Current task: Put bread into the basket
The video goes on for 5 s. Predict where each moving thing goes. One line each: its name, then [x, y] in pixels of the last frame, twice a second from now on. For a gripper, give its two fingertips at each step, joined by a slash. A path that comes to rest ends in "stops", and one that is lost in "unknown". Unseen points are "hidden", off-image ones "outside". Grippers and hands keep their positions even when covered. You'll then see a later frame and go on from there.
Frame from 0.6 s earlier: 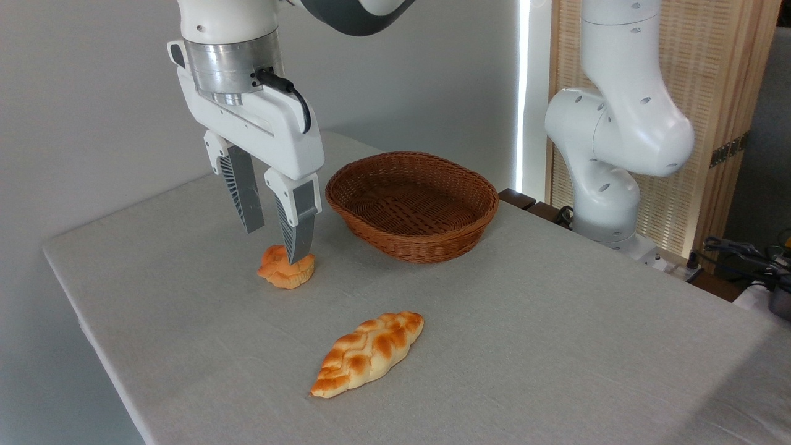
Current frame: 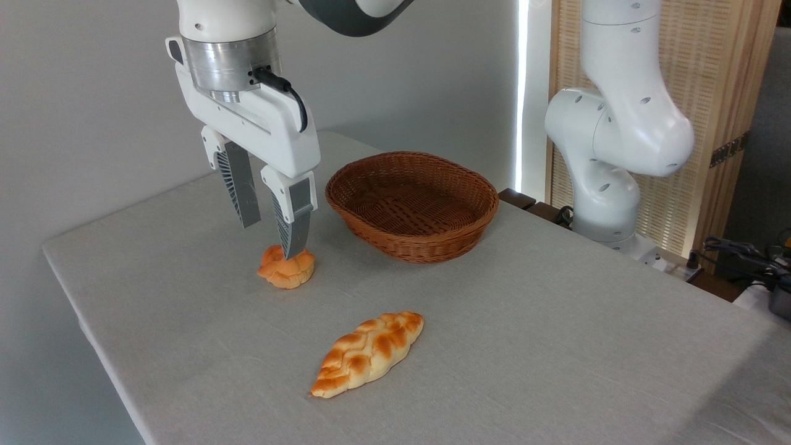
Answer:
small round orange bread roll: [287, 266] [287, 266] [287, 266] [287, 266] [287, 266] [287, 266] [286, 265] [283, 260] [284, 261] [261, 242] [293, 180]
white gripper with gray fingers: [292, 256]/[250, 225] [289, 257]/[254, 225] [289, 255]/[260, 224] [297, 250]/[272, 219] [297, 258]/[274, 226] [296, 272]/[278, 242] [293, 279]/[278, 249] [295, 279]/[280, 252] [292, 272]/[283, 256] [269, 251]/[257, 235] [300, 189]/[291, 175]

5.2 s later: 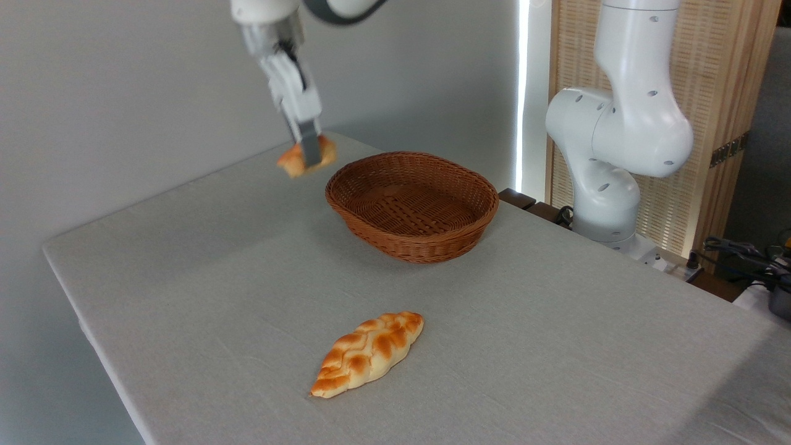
small round orange bread roll: [307, 156] [373, 126] [374, 169] [374, 171] [375, 180] [376, 188] stops
white gripper with gray fingers: [313, 164]/[304, 151] [377, 135]/[371, 122] [379, 177]/[373, 163] [379, 179]/[373, 166] [380, 188]/[373, 173] [376, 193]/[368, 176] [355, 182]/[340, 159] [334, 170]/[313, 143] [294, 200]/[264, 167] [292, 216]/[256, 184] [287, 219]/[252, 187]

